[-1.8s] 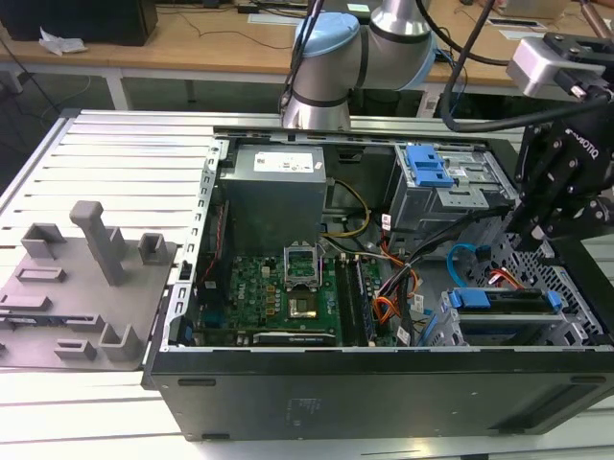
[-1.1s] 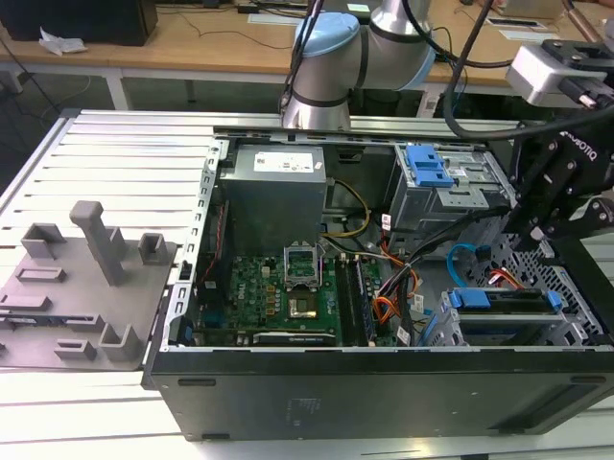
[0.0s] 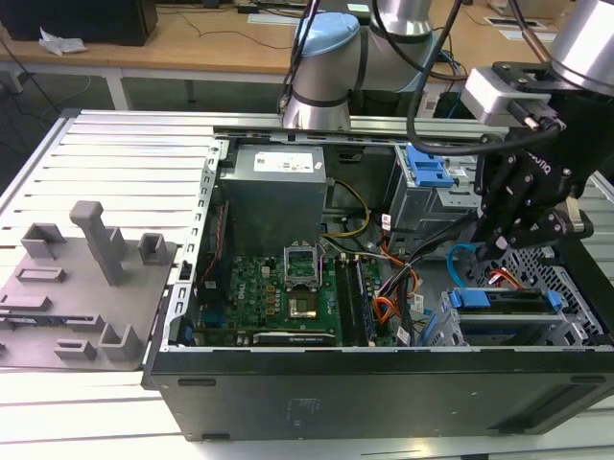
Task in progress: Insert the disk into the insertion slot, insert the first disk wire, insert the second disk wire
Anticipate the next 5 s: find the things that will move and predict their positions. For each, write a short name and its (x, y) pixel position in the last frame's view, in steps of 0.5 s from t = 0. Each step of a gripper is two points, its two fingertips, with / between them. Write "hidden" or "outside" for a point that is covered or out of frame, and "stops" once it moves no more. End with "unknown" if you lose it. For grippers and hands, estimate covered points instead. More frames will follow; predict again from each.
gripper: (482, 235)/(491, 249) (480, 238)/(490, 252) (480, 242)/(487, 252) (482, 245)/(485, 249) (489, 245)/(492, 249) (490, 245)/(493, 249) (489, 245)/(491, 249) (489, 245)/(491, 249) (492, 251)/(494, 255) (495, 256)/(497, 261) (496, 258)/(499, 263)

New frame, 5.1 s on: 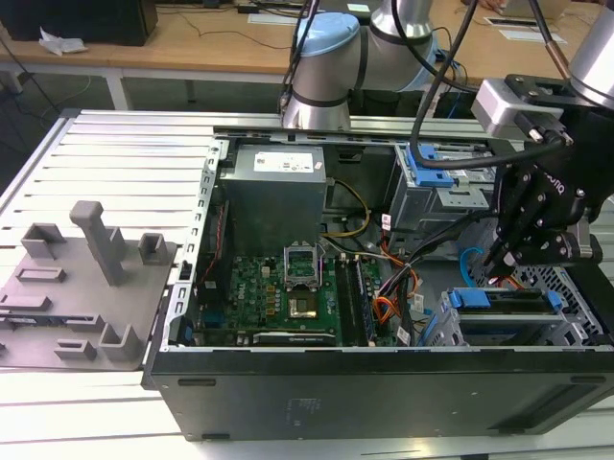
gripper: (497, 259)/(499, 264) (498, 263)/(501, 267) (498, 267)/(501, 272) (499, 272)/(502, 277) (501, 274)/(503, 279) (505, 276)/(508, 281) (509, 276)/(511, 281) (509, 278)/(512, 283) (509, 281)/(512, 286) stops

